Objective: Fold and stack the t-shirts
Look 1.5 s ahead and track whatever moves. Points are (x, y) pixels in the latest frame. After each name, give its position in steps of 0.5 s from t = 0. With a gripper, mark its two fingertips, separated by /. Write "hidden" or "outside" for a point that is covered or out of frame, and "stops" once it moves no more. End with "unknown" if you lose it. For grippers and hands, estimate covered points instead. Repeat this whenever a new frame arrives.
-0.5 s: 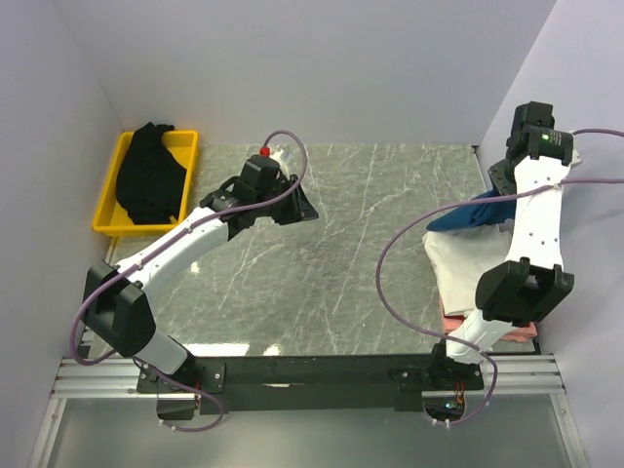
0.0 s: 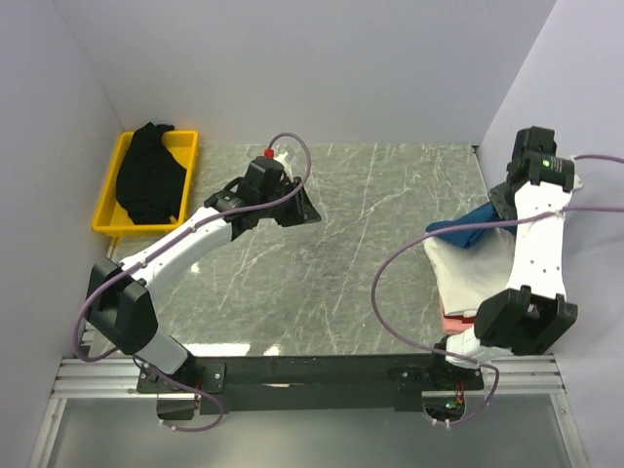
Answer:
folded blue t-shirt: (476, 225) (470, 257) (472, 278) (476, 277)
robot's left gripper: (314, 220)/(320, 218) (330, 231)/(335, 230) (331, 235)/(336, 234) (309, 236)/(314, 235)
robot's right gripper: (499, 215)/(499, 215) (500, 264)/(503, 270) (472, 248)/(488, 272) (390, 224)/(414, 240)

